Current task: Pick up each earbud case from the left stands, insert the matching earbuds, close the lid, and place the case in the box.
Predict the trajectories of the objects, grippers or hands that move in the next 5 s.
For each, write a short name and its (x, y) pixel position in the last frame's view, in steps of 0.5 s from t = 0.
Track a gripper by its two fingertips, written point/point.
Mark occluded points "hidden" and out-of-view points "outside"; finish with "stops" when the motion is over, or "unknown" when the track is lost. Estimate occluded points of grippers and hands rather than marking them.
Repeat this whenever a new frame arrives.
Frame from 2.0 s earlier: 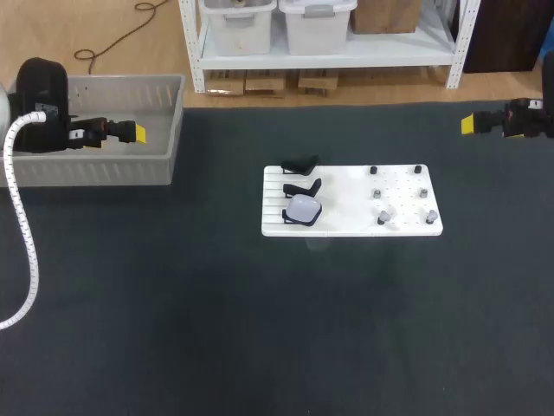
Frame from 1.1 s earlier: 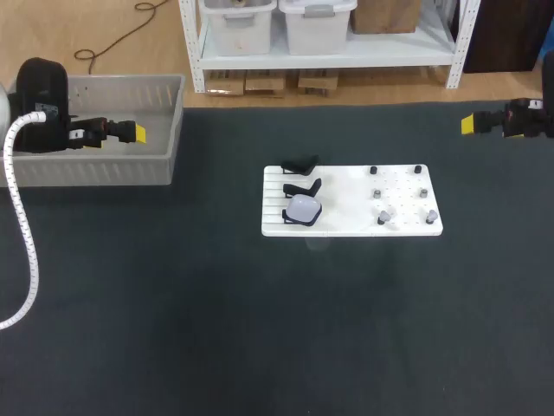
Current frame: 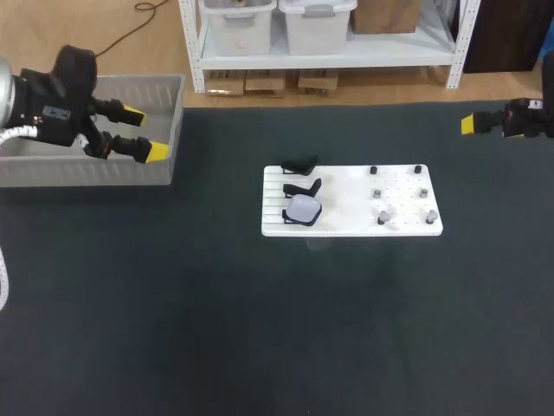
robot's left gripper: (143, 121)/(164, 151) (187, 133)/(191, 171) (227, 154)/(226, 194) (255, 161)/(254, 198) (271, 177)/(270, 212) (282, 186)/(281, 214) (288, 195)/(287, 219) (293, 198)/(293, 217) (296, 200)/(296, 219) stops

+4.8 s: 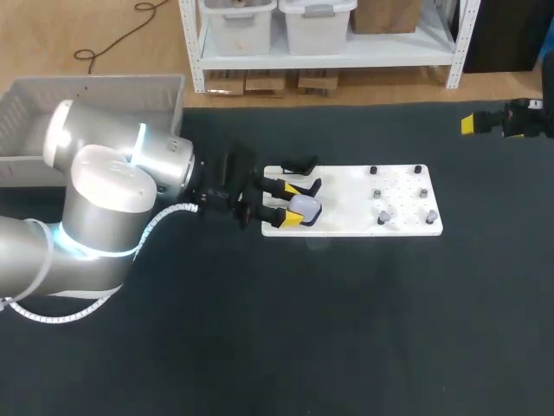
lavender earbud case: (303, 208) (303, 208) (301, 198) (300, 188) (298, 179) (295, 173) (292, 167) (296, 180) stops
robot's left gripper: (299, 200)/(300, 218) (300, 202)/(300, 218) (300, 204)/(301, 217) (298, 199)/(299, 209) (295, 174)/(294, 184) (292, 167)/(291, 178) (292, 167)/(291, 178) (297, 181)/(296, 192) (298, 187)/(296, 198) (299, 183)/(298, 194) (298, 181)/(297, 193)
robot's right gripper: (465, 129)/(503, 132) (465, 129)/(503, 132) (465, 129)/(503, 132) (465, 129)/(503, 132) (465, 129)/(503, 132) (465, 129)/(503, 132) (465, 129)/(503, 132) (450, 137)/(488, 135) (415, 168)/(452, 155) (378, 192)/(419, 175) (342, 203)/(387, 186)

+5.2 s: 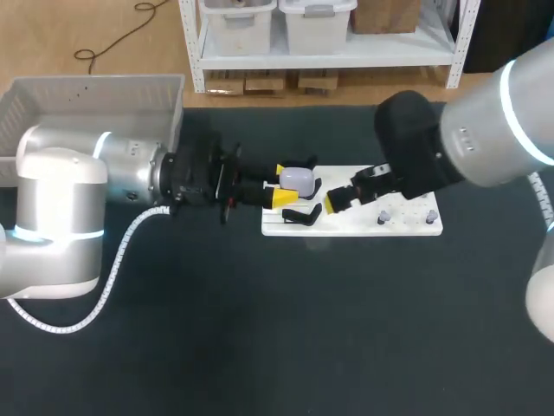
robot's right gripper: (331, 207)/(377, 192) (300, 209)/(346, 195) (295, 199)/(339, 187) (298, 193)/(342, 183) (300, 189)/(345, 180) (298, 173)/(343, 163) (332, 159)/(378, 143) (406, 203)/(454, 182) (416, 233)/(463, 209) (413, 230)/(460, 209) (429, 223)/(448, 213)

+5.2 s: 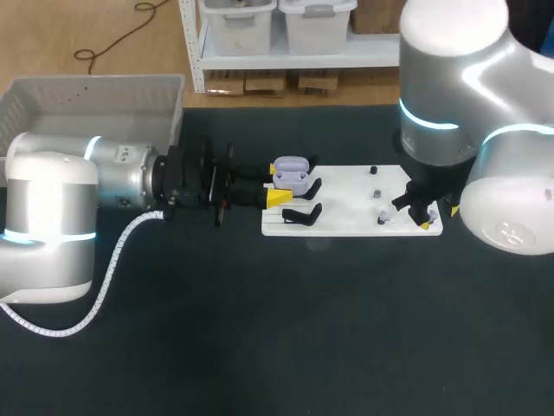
lavender earbud: (432, 216) (432, 216) (432, 216) (432, 216) (432, 216) (432, 216) (428, 204) (414, 190) (388, 180) (371, 177) (361, 172)
robot's right gripper: (427, 224)/(448, 214) (425, 223)/(443, 213) (427, 222)/(442, 213) (428, 222)/(442, 214) (428, 222)/(441, 214) (430, 221)/(439, 216) (426, 215)/(434, 210) (415, 196)/(426, 193) (371, 181)/(382, 179) (372, 184)/(384, 182) (360, 173)/(372, 174)

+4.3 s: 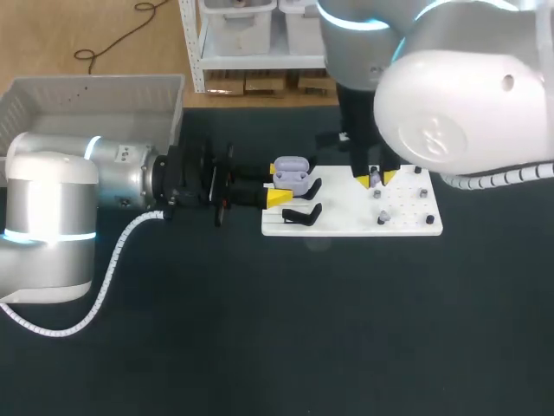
lavender earbud case: (291, 177) (293, 178) (295, 180) (296, 182) (299, 184) stops
lavender earbud: (375, 179) (365, 174) (356, 169) (344, 166) (322, 168) (306, 172) (300, 176) (299, 178) (300, 178) (302, 179) (304, 180)
robot's left gripper: (292, 179)/(291, 192) (293, 180)/(292, 193) (297, 184)/(296, 197) (297, 184)/(296, 197) (298, 186)/(297, 199) stops
robot's right gripper: (371, 184)/(383, 182) (363, 175)/(375, 175) (343, 168)/(354, 171) (346, 169)/(357, 172) (322, 171)/(333, 175) (305, 176)/(315, 180) (301, 179)/(311, 182) (301, 179)/(310, 182) (300, 181)/(310, 184) (303, 181)/(312, 184) (305, 182)/(315, 185)

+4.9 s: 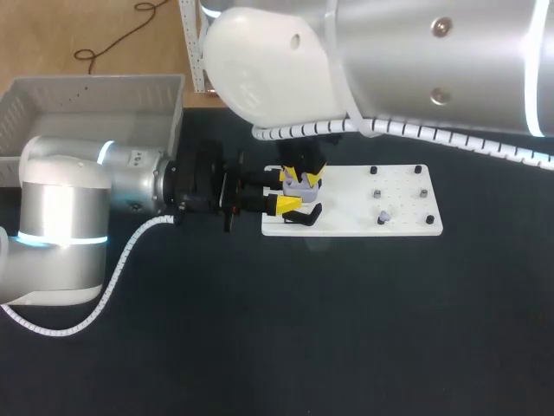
robot's right gripper: (306, 181)/(315, 184) (283, 164)/(319, 178) (315, 158)/(370, 174) (362, 186)/(407, 201) (378, 207)/(409, 217) (377, 219)/(402, 228) (378, 219)/(399, 225) (380, 219)/(396, 224) (381, 219)/(394, 224) stops

